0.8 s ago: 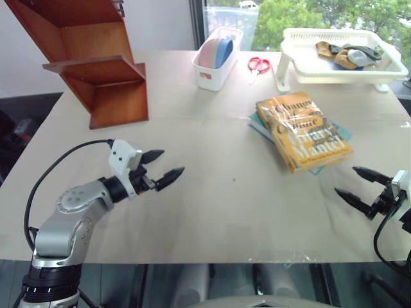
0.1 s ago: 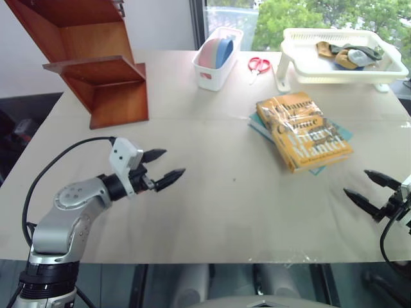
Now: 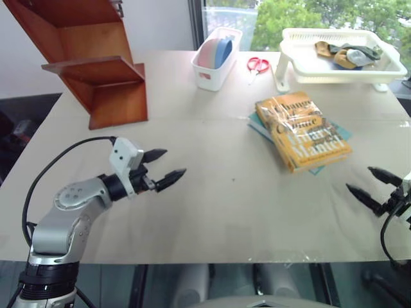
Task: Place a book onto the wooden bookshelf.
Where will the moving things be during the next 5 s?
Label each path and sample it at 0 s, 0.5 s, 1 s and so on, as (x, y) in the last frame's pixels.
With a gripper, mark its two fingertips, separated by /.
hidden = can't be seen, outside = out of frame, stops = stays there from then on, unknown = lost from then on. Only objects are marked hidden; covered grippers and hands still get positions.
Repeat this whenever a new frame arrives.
orange hardcover book: (302, 130) (298, 130) (293, 130) (283, 130) (249, 157) (231, 173) (229, 174) (231, 174) (232, 173) (229, 172) (203, 107)
teal book: (300, 131) (296, 130) (291, 130) (281, 130) (255, 153) (243, 167) (243, 167) (245, 166) stops
left gripper: (168, 151)/(186, 169) (161, 137)/(177, 161) (155, 123)/(167, 153) (148, 113)/(159, 147) (147, 116)/(158, 150) (151, 129)/(161, 159) (164, 157)/(174, 177) (185, 179)/(187, 186) (205, 177)/(201, 184) (208, 180)/(204, 187) (178, 124)/(175, 125)
right gripper: (345, 184)/(367, 167) (332, 165)/(348, 150) (319, 147)/(329, 133) (304, 132)/(311, 122) (277, 157)/(289, 141) (263, 169)/(275, 149) (260, 165)/(270, 143) (294, 167)/(301, 138) (329, 189)/(329, 150) (335, 199)/(334, 157) (335, 162)/(335, 126)

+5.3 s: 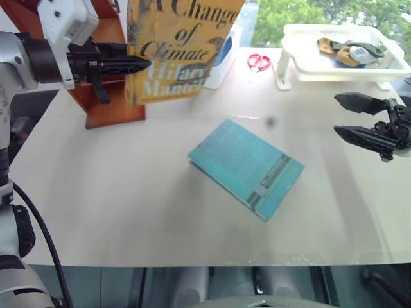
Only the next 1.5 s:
orange hardcover book: (179, 42) (116, 1) (107, 17) (100, 37)
left gripper: (152, 63)/(148, 60) (105, 7)/(101, 2) (90, 23)/(87, 13) (75, 42)/(72, 28)
right gripper: (334, 128)/(334, 97) (321, 117)/(322, 86) (328, 111)/(327, 79) (337, 103)/(334, 70)

